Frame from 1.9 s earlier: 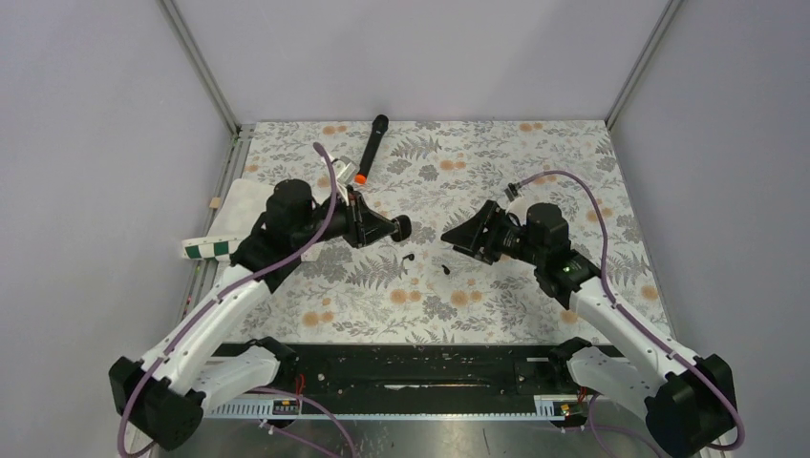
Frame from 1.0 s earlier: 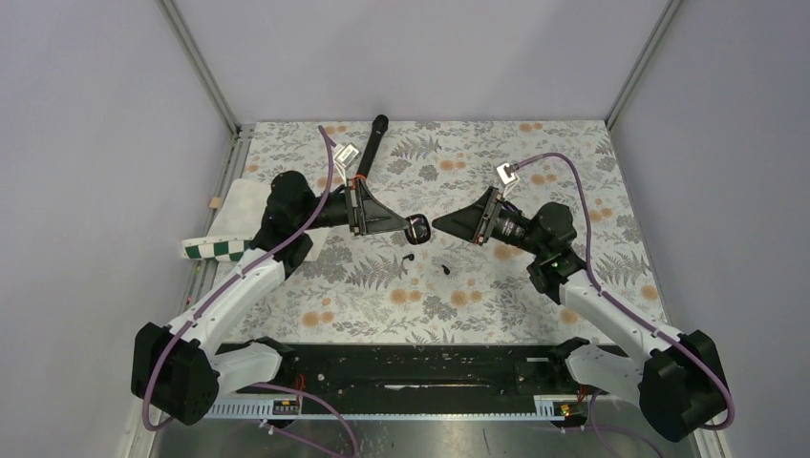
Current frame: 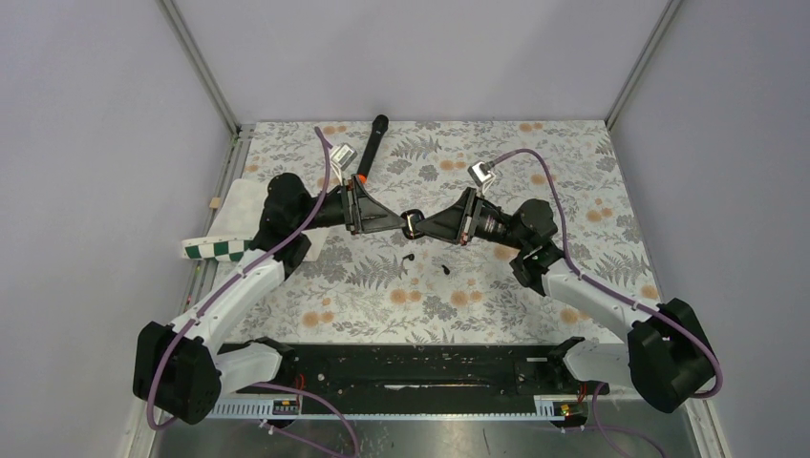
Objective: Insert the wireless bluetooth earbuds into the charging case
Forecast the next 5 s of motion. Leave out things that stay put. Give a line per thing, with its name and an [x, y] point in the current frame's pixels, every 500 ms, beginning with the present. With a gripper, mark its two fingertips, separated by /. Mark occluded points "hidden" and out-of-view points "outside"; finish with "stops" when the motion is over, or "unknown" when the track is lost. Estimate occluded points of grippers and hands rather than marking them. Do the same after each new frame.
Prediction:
black charging case: [411, 224] [413, 222] [412, 222] [409, 217] [406, 214] [404, 214] [401, 219] [399, 225] [395, 247] [392, 265] [391, 267]
robot's left gripper: [405, 221]/[406, 220] [404, 225]/[405, 222] [410, 223]/[411, 221] [408, 218]/[408, 217] [405, 214]/[404, 213] [402, 213]/[401, 212] [399, 217]/[397, 216] [394, 220]/[394, 219] [393, 244]/[395, 242] [387, 266]/[390, 265] [387, 264]/[390, 263]
robot's right gripper: [415, 225]/[415, 226] [416, 224]/[416, 225] [415, 225]/[415, 226] [412, 219]/[411, 220] [411, 215]/[408, 217] [413, 212]/[407, 217] [409, 214]/[404, 223] [426, 227]/[440, 232] [459, 275]/[482, 274] [450, 281]/[465, 280] [441, 276]/[452, 275]

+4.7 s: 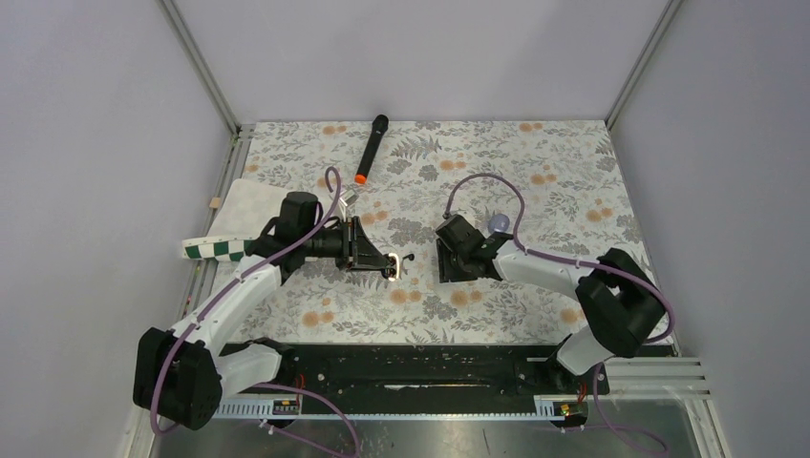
black charging case: [391, 266] [390, 268] [390, 269] [390, 266] [390, 263] [393, 262] [396, 263] [403, 265] [410, 262] stops
black earbud: hidden hidden hidden hidden [422, 259] [423, 257] [427, 261] [436, 274] [437, 277] [428, 270] [423, 270]
robot's left gripper: [387, 266]/[390, 264] [387, 265]/[390, 263] [386, 269]/[389, 267] [386, 267]/[389, 266] [386, 260]/[389, 260] [386, 258]/[389, 258] [395, 264]/[398, 264] [403, 275]/[406, 275] [409, 261]/[412, 260] [412, 255]/[416, 254] [411, 262]/[413, 261]
robot's right gripper: [442, 277]/[455, 276] [442, 273]/[452, 271] [445, 268]/[449, 267] [447, 257]/[447, 257] [422, 256]/[422, 256] [420, 246]/[420, 246] [429, 262]/[429, 262] [442, 284]/[442, 284] [438, 278]/[438, 278] [426, 267]/[426, 267] [426, 270]/[426, 270]

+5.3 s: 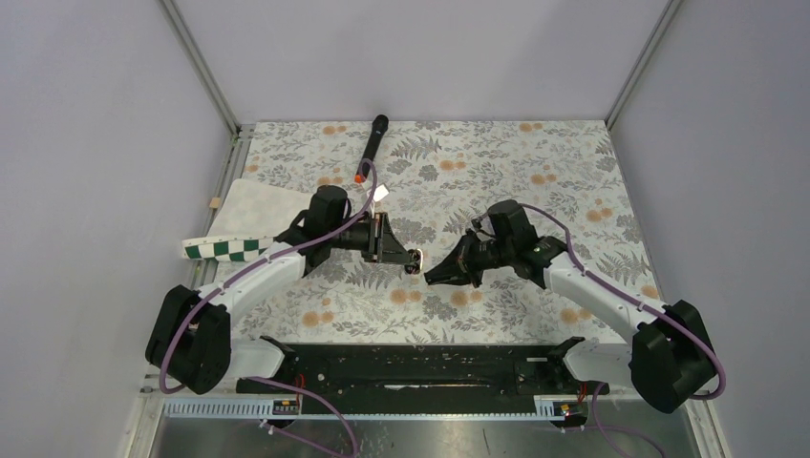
black charging case: [414, 261] [413, 263] [411, 264] [409, 264] [406, 267] [405, 267] [405, 269] [405, 273] [403, 277] [402, 277] [388, 273]
black earbud: [427, 277] [420, 277] [416, 278] [413, 279] [410, 280] [409, 280] [410, 282] [411, 285] [411, 292] stops
robot's left gripper: [411, 260]/[414, 260] [410, 263]/[413, 263] [409, 263]/[412, 264] [408, 265]/[410, 265] [404, 267]/[406, 268] [403, 267]/[406, 268] [404, 270]/[407, 271] [404, 274]/[407, 275] [403, 279]/[406, 280] [400, 276]/[404, 275] [388, 271]/[391, 269]
robot's right gripper: [428, 279]/[428, 279] [420, 278]/[420, 278] [417, 281]/[417, 281] [414, 281]/[414, 281] [410, 279]/[410, 279] [408, 278]/[409, 280] [405, 275]/[410, 283] [404, 275]/[411, 285] [404, 275]/[411, 286] [415, 282]/[424, 290] [423, 294]/[433, 294]

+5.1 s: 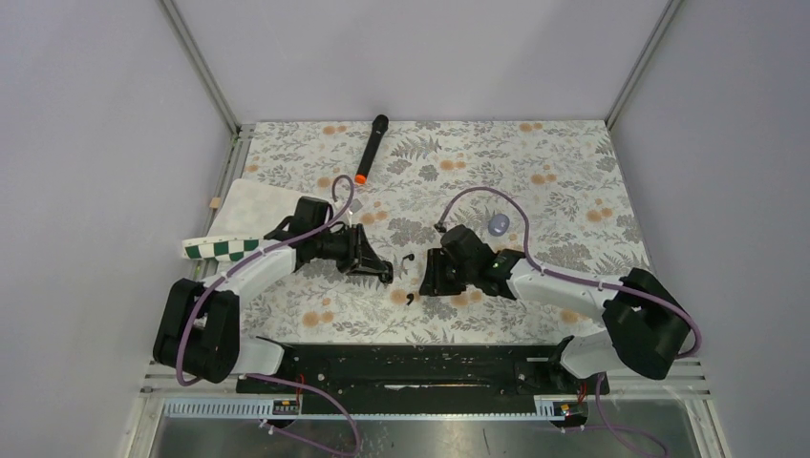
robot's right gripper: [420, 292]/[429, 291] [411, 299]/[421, 296] [405, 294]/[412, 291] [407, 297]/[416, 292] [408, 298]/[413, 295] [417, 297]/[421, 295] [421, 261]/[425, 259] [406, 258]/[410, 256] [401, 256]/[406, 253] stops

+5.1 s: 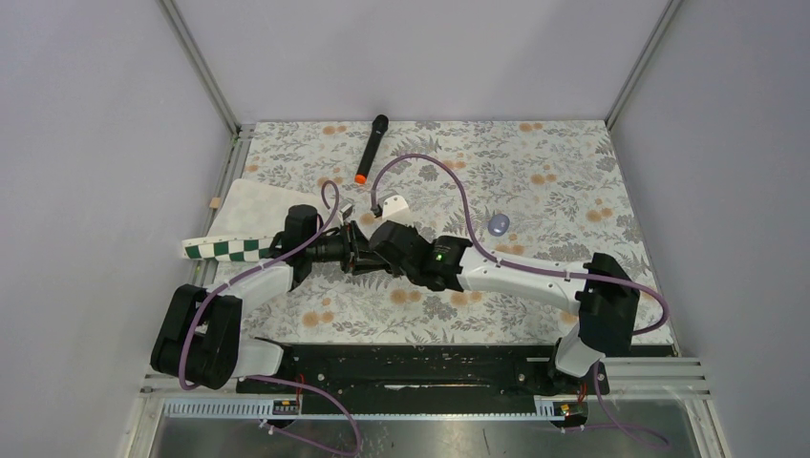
robot's right gripper: [397, 253]/[401, 250] [397, 253]/[402, 251] [396, 254]/[401, 252] [394, 255]/[401, 252] [393, 256]/[400, 253] [389, 257]/[395, 254] [402, 254]/[411, 251] [424, 291]/[435, 286] [419, 300]/[429, 295] [413, 289]/[422, 284] [415, 287]/[424, 282]

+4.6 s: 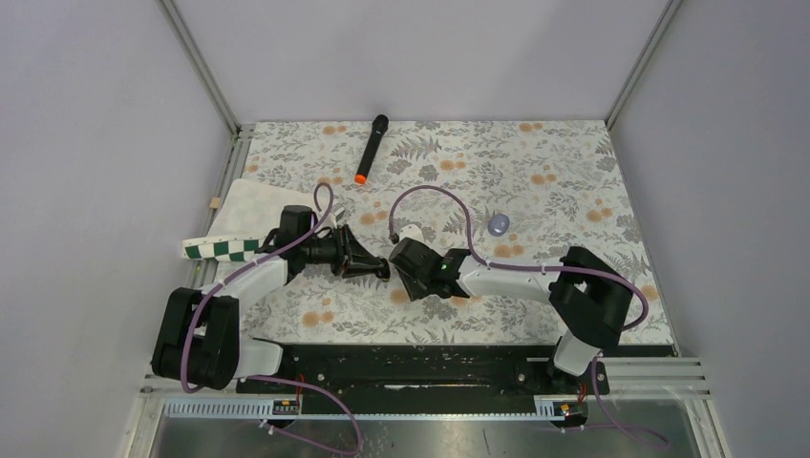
robot's left gripper: [379, 268]/[382, 264] [379, 268]/[382, 264] [379, 268]/[381, 264] [379, 268]/[381, 264] [382, 273]/[385, 271] [391, 266]/[393, 263] [393, 264]/[394, 261] stops
robot's right gripper: [411, 289]/[420, 284] [415, 286]/[424, 281] [416, 286]/[423, 282] [417, 285]/[422, 283] [414, 264]/[418, 262] [399, 270]/[401, 269] [386, 255]/[388, 255] [392, 250]/[393, 250] stops

